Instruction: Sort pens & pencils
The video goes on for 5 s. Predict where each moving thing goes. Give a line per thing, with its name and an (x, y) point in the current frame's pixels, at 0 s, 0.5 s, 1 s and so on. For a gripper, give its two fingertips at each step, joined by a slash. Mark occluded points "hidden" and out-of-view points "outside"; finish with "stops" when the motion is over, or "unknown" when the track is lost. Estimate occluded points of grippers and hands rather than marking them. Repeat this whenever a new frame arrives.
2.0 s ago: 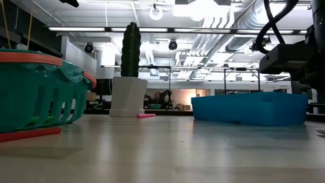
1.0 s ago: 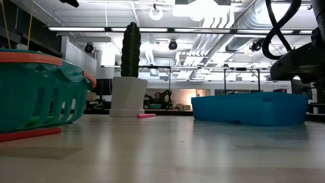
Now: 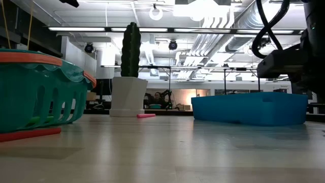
light pink pen: (324, 131) (324, 131) (324, 131) (324, 131) (316, 132) (276, 105) hidden hidden hidden hidden hidden
robot's right gripper: outside outside outside outside outside (259, 105)/(260, 106) (163, 24)/(164, 25) outside outside outside outside

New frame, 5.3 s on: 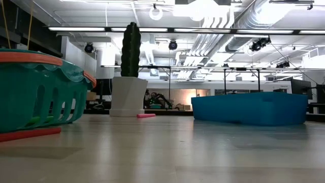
light pink pen: hidden hidden hidden hidden hidden (113, 75) (131, 144) (136, 161) stops

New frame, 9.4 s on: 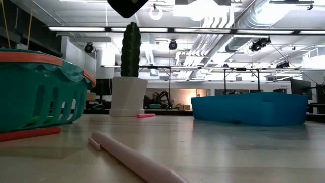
robot's left gripper: outside outside (96, 21)/(89, 18) (107, 32)/(92, 25) (124, 65)/(95, 57) (110, 91)/(87, 88) (109, 102)/(86, 101) (110, 102)/(88, 101) (106, 109)/(83, 109) (107, 110)/(85, 110) (108, 112)/(85, 112)

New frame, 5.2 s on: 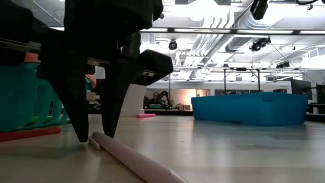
light pink pen: (136, 161) (148, 163) (134, 162) (115, 152) (117, 142) (124, 142) stops
robot's left gripper: (107, 112)/(86, 112) (95, 110)/(91, 109) (88, 110)/(83, 110) (83, 115)/(73, 115) (91, 111)/(82, 111) (111, 87)/(102, 85) (111, 89)/(101, 87) (136, 86)/(127, 84) (114, 86)/(101, 84) (124, 88)/(113, 87) (124, 92)/(112, 91)

